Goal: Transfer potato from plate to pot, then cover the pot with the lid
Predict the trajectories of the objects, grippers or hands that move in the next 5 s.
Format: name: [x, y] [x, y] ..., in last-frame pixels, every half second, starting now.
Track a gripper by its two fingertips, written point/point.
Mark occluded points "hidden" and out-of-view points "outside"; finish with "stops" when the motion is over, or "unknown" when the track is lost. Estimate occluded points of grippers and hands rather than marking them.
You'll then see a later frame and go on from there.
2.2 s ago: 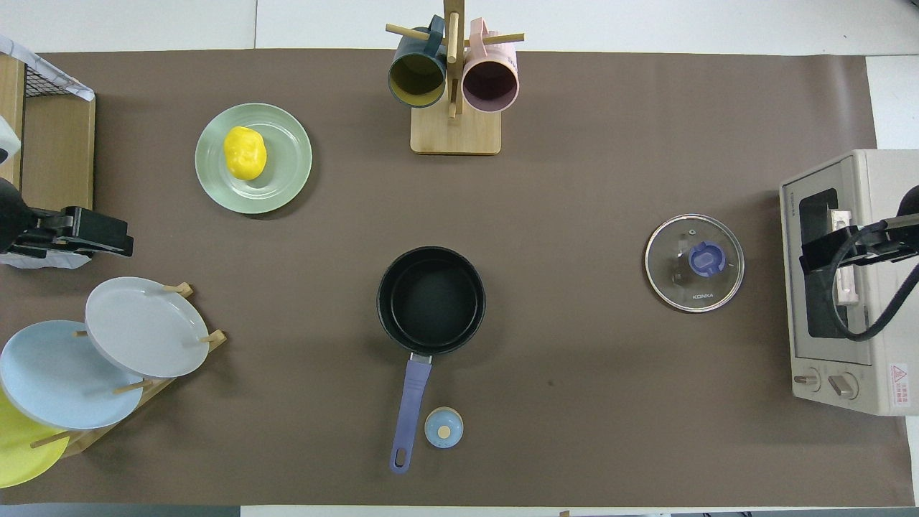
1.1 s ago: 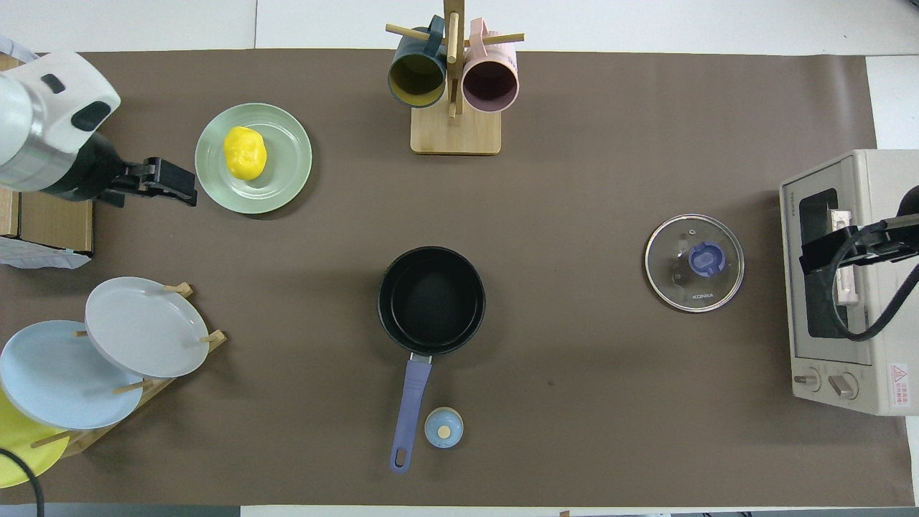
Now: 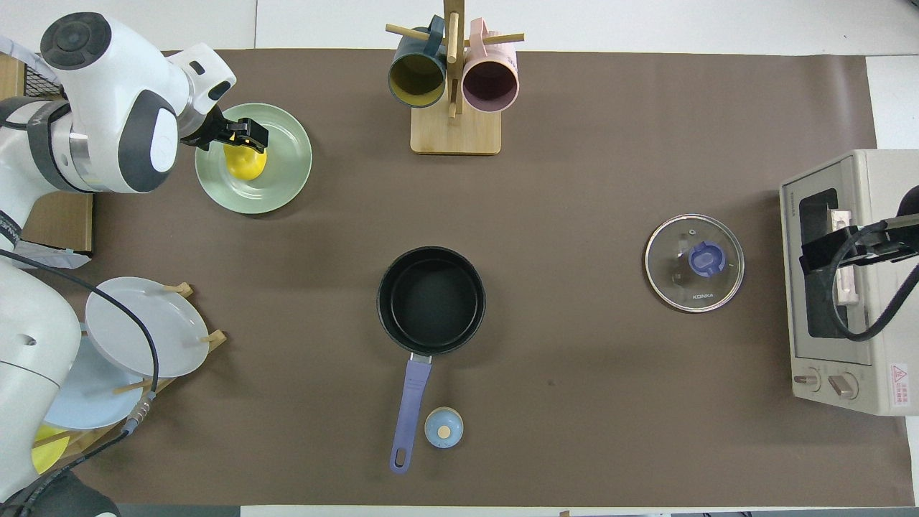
yellow potato: [246, 152] [246, 152] [245, 150] [229, 135] [201, 149] [226, 185] [328, 254] [405, 298] [434, 308] stops
robot's left gripper: [257, 145]/[206, 143] [263, 152]/[214, 150] [263, 154]/[228, 152] [248, 134]/[213, 134] [221, 143]/[180, 147] [239, 182]/[192, 190] [349, 239]/[300, 247] [437, 310]/[396, 313] [450, 297]/[413, 301] stops
robot's right gripper: [889, 253]/[808, 265] [889, 253]/[808, 265] [889, 253]/[808, 265] [889, 253]/[808, 265] [889, 253]/[808, 265] [889, 253]/[808, 265] [889, 253]/[808, 265] [887, 260]/[807, 272] [872, 237]/[792, 251] [811, 220]/[740, 235] [755, 204]/[694, 217]

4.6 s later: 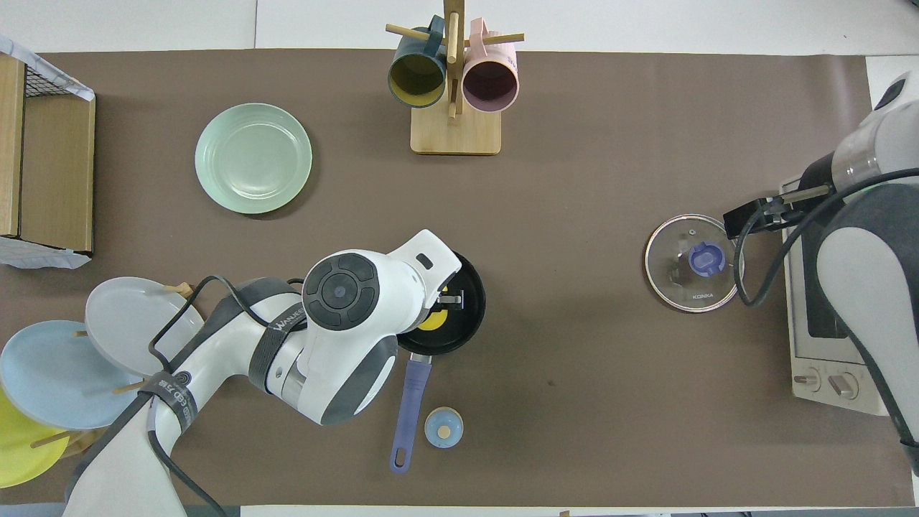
glass lid with blue knob: [694, 263] [694, 263] [694, 263] [694, 263] [694, 263] [694, 263] [694, 263] [694, 263] [694, 260] [601, 260] [501, 287]
robot's left gripper: [447, 298]/[411, 298] [445, 301]/[410, 300] [453, 309]/[418, 308] [453, 312]/[419, 311] [461, 310]/[410, 309] [402, 261]/[342, 259] [217, 192]/[146, 189] [131, 207]/[52, 206] [119, 243]/[38, 243] [110, 242]/[28, 240] [106, 249]/[23, 245]
robot's right gripper: [799, 216]/[730, 230] [747, 204]/[688, 218] [724, 216]/[672, 234] [738, 241]/[688, 260] [732, 246]/[684, 266] [724, 247]/[677, 267] [724, 248]/[678, 267] [715, 251]/[683, 265] [720, 245]/[687, 259] [605, 248]/[565, 256] [489, 288]/[446, 291]

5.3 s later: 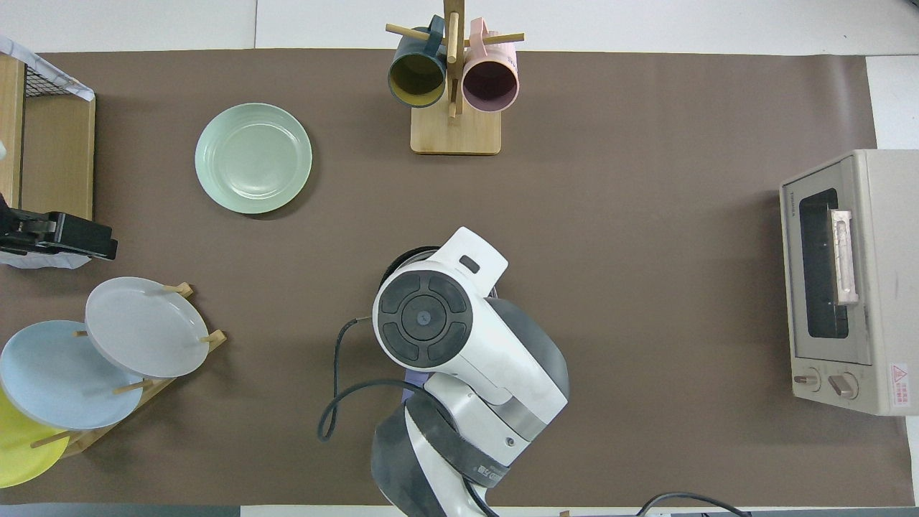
robot's right gripper: [461, 300]/[419, 305] [447, 297]/[407, 302] [448, 293]/[409, 298] [448, 292]/[409, 296] [464, 280]/[407, 285] [620, 199]/[549, 206] [831, 226]/[750, 233] [847, 242]/[767, 244] [866, 240]/[785, 241] [885, 237]/[803, 239] [897, 243]/[814, 243]

